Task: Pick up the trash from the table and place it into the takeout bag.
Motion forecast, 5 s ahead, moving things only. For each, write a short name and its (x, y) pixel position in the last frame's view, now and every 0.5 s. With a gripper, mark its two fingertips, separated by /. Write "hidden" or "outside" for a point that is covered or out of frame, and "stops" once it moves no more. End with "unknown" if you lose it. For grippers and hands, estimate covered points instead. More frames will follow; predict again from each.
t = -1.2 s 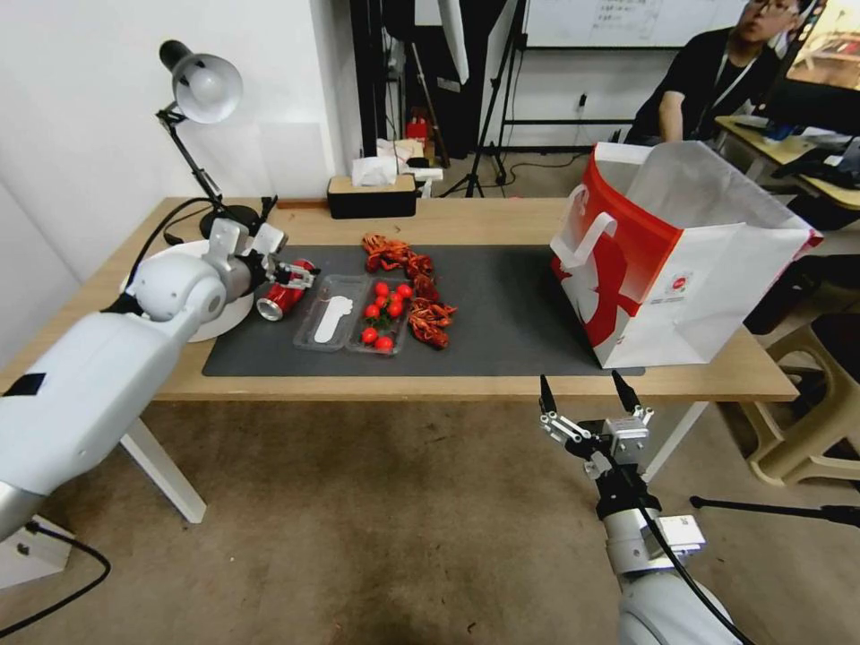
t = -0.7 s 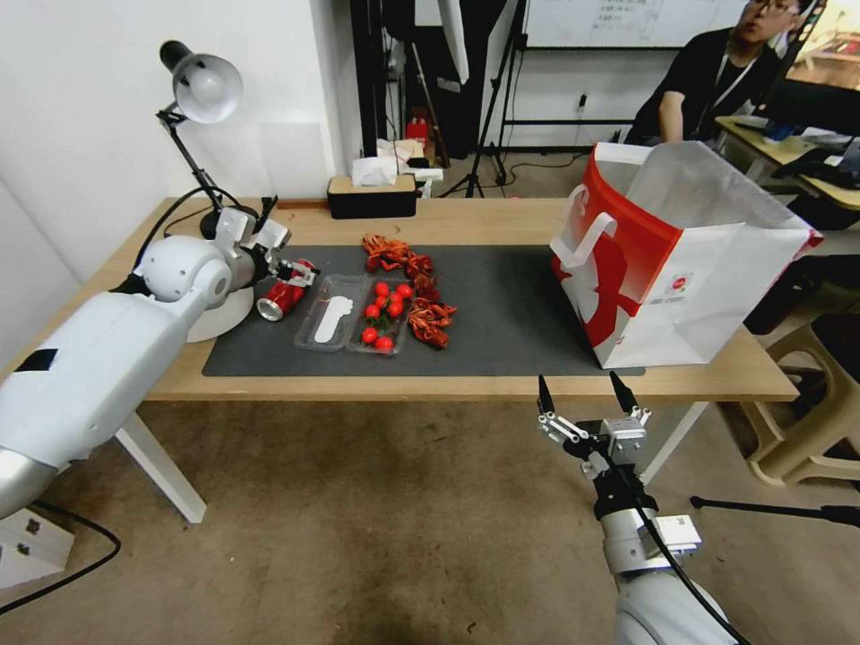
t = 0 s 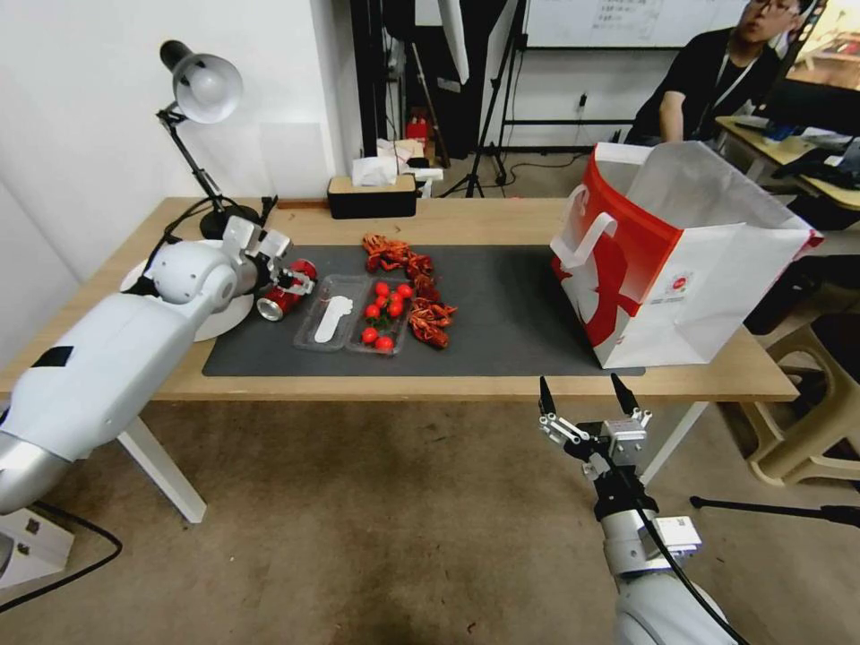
red soda can: (286, 290) (286, 287) (286, 283) (302, 251) (379, 208) (544, 160) (709, 112) hidden hidden hidden hidden
white plastic bowl: (188, 290) (193, 280) (198, 269) (195, 274) stops
robot's left gripper: (274, 254)/(315, 273) (289, 272)/(310, 282) (295, 277)/(304, 281) (289, 260)/(299, 264) (369, 153)/(379, 157) (554, 100)/(565, 105) (611, 83)/(623, 89) (707, 137)/(738, 158) (620, 113)/(676, 146) (454, 151)/(506, 173) (301, 268)/(359, 282)

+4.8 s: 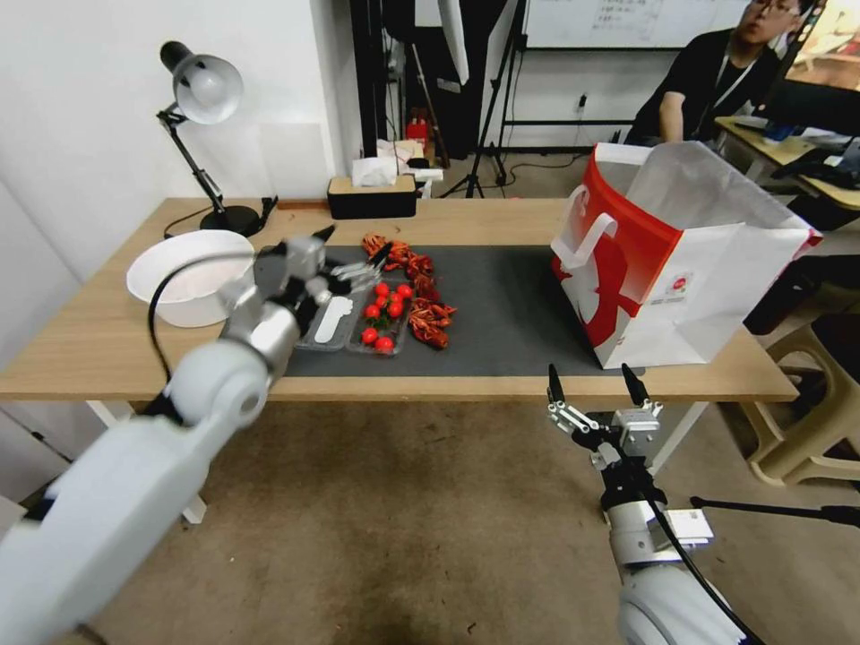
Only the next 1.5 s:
robot's left gripper: (334, 229)/(388, 246) (270, 306)/(331, 315) (208, 364)/(276, 369) (220, 397)/(286, 397)
robot's right gripper: (624, 364)/(554, 364) (623, 360)/(553, 362) (613, 360)/(544, 365) (598, 383)/(533, 388)

